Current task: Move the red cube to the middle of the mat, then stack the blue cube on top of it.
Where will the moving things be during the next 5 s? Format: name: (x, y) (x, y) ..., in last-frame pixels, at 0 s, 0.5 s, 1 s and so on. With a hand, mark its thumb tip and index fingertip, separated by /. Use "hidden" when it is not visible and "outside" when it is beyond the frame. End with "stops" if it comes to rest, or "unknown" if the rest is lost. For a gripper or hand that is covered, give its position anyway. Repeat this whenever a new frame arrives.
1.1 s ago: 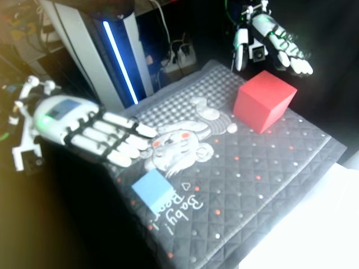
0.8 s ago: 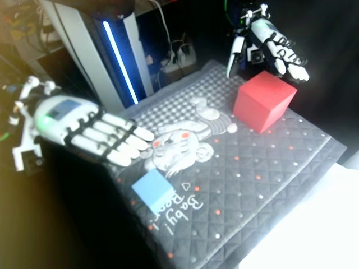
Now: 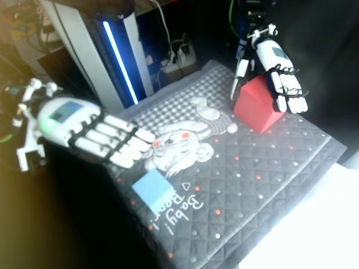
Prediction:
red cube: (264, 101) (256, 96) (245, 90) (221, 110) (204, 124) (199, 128) (194, 132) (192, 133) stops
blue cube: (154, 191) (154, 191) (154, 191) (154, 191) (154, 191) (154, 191) (154, 191) (155, 177) (158, 152) (169, 136) (180, 120)
left robot hand: (134, 126)/(154, 139) (134, 126)/(155, 139) (134, 127)/(155, 140) (133, 127)/(154, 140) (135, 135)/(158, 148) (141, 153)/(168, 169) (148, 171)/(177, 190) (151, 164)/(178, 178) (151, 140)/(173, 146) (164, 110)/(187, 123) (177, 80)/(201, 100)
right robot hand: (232, 99)/(283, 110) (227, 92)/(256, 95) (208, 79)/(236, 77) (192, 91)/(218, 103) (189, 94)/(220, 112) (204, 83)/(252, 96) (220, 73)/(285, 81) (227, 69)/(298, 74) (228, 69)/(297, 72) (231, 69)/(299, 71) (233, 69)/(301, 70)

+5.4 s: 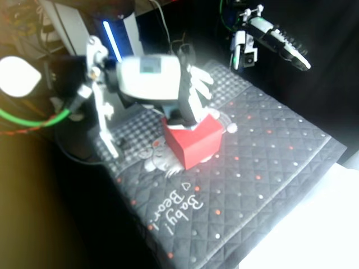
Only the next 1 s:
blue cube: (188, 108) (195, 106) (201, 104)
left robot hand: (187, 56)/(213, 82) (179, 69)/(213, 86) (171, 83)/(214, 91)

